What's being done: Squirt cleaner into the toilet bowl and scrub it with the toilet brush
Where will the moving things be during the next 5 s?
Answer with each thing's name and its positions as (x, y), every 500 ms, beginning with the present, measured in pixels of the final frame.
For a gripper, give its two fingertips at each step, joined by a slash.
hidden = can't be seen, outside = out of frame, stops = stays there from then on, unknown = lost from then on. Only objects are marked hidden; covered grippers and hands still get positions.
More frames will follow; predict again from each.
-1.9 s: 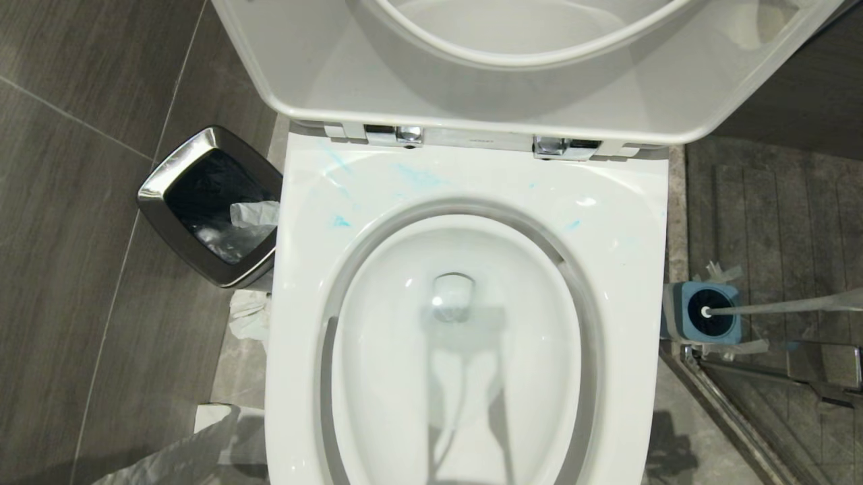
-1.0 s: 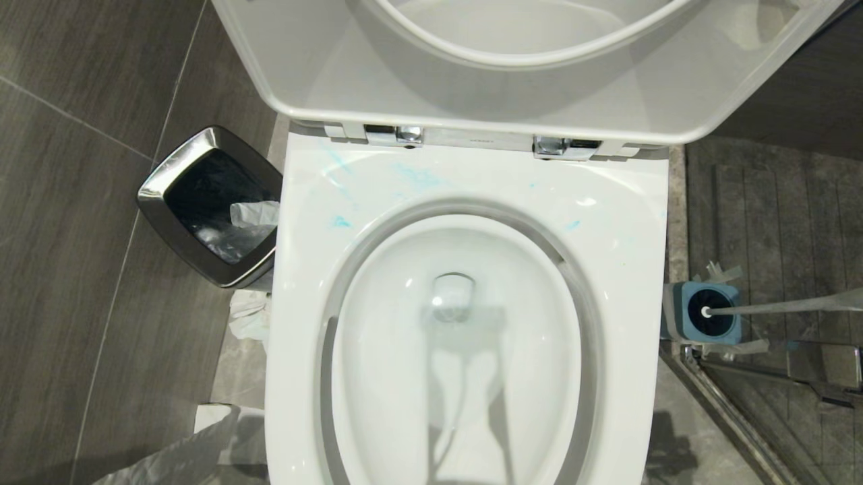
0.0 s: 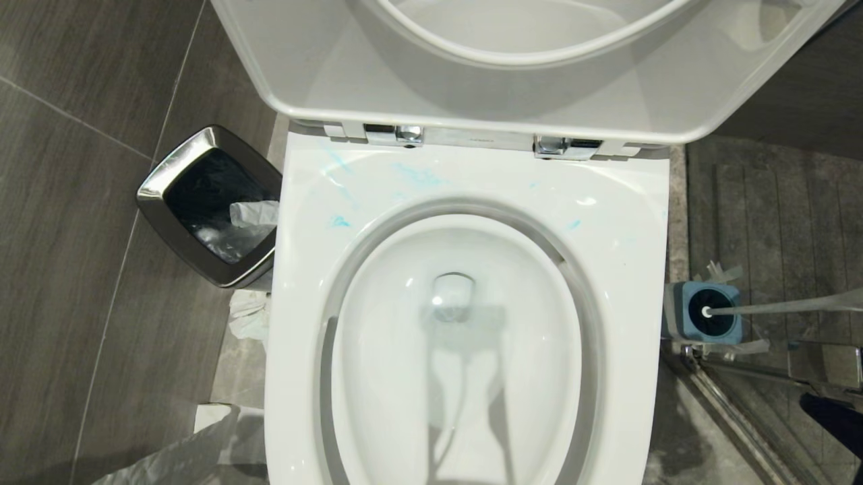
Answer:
robot's right gripper: (803, 403)/(805, 403) (744, 353)/(745, 353) (726, 345)/(727, 344) (700, 336)/(701, 336) (655, 323)/(659, 322) (630, 319)/(664, 314) (610, 281)/(653, 275) (590, 250)/(635, 243) (581, 229)/(628, 220) (583, 211)/(633, 202) (579, 203)/(628, 194)

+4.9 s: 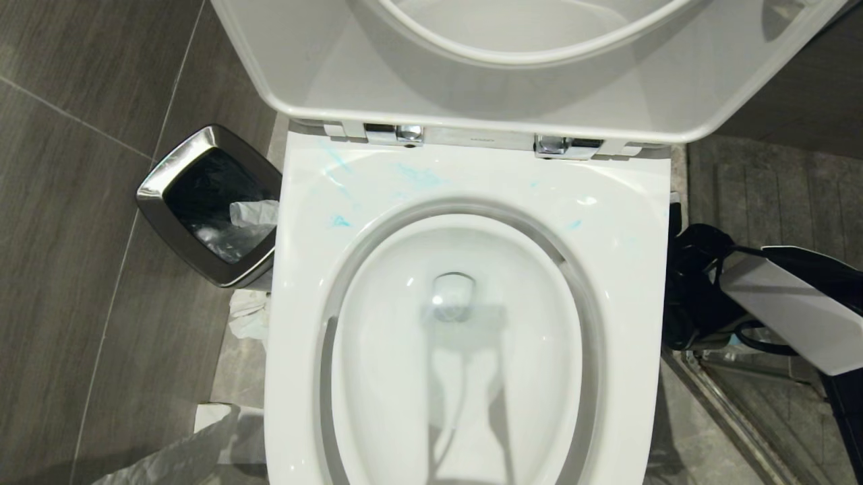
robot's right gripper: (579, 205)/(628, 196) (571, 196)/(621, 185) (566, 195)/(616, 182) (565, 189)/(616, 176) (565, 185)/(617, 172) (563, 187)/(614, 173) (563, 183)/(615, 169) (560, 187)/(612, 171) (558, 190)/(609, 174) (559, 188)/(610, 173) (567, 185)/(604, 174)

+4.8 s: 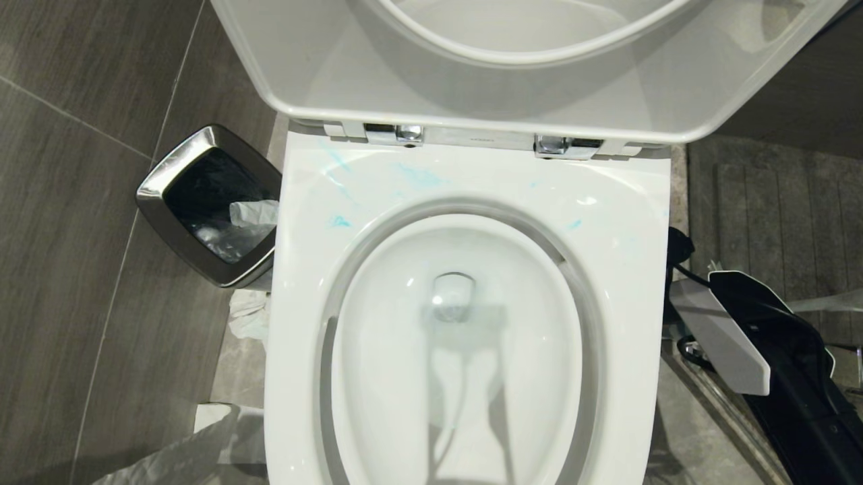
white toilet cleaner bottle: hidden hidden hidden hidden hidden hidden hidden (718, 130) (777, 89) (804, 100) (829, 151)
robot's right gripper: (560, 187)/(611, 172) (571, 184)/(598, 175) (574, 184)/(600, 176) (584, 183)/(610, 177) (597, 170)/(624, 166) (615, 142)/(646, 139) (643, 115)/(677, 112) (677, 95)/(716, 91) (754, 66)/(804, 62) outside outside

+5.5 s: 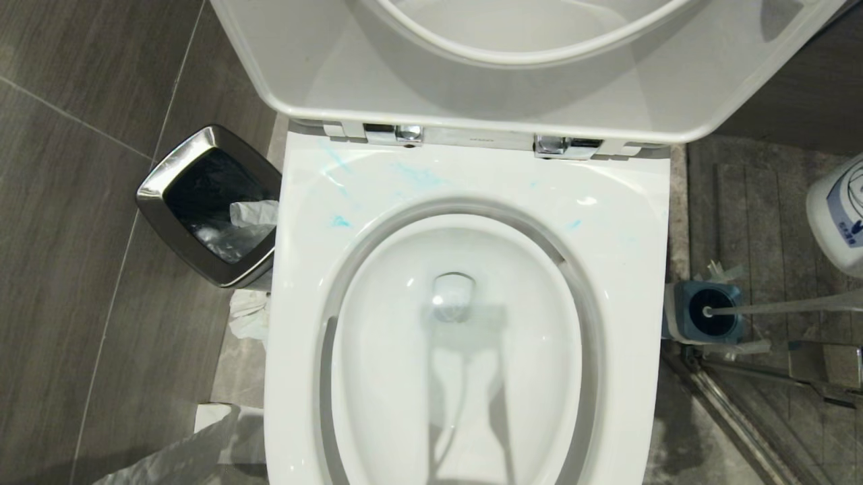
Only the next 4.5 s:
white toilet cleaner bottle: (855, 205) (859, 217) (860, 221) (860, 221) (860, 220) (858, 219) (855, 218) (828, 195) (792, 171) (752, 150)
robot's right gripper: outside outside outside outside outside outside outside outside (823, 101)/outside (724, 127)/(780, 112)

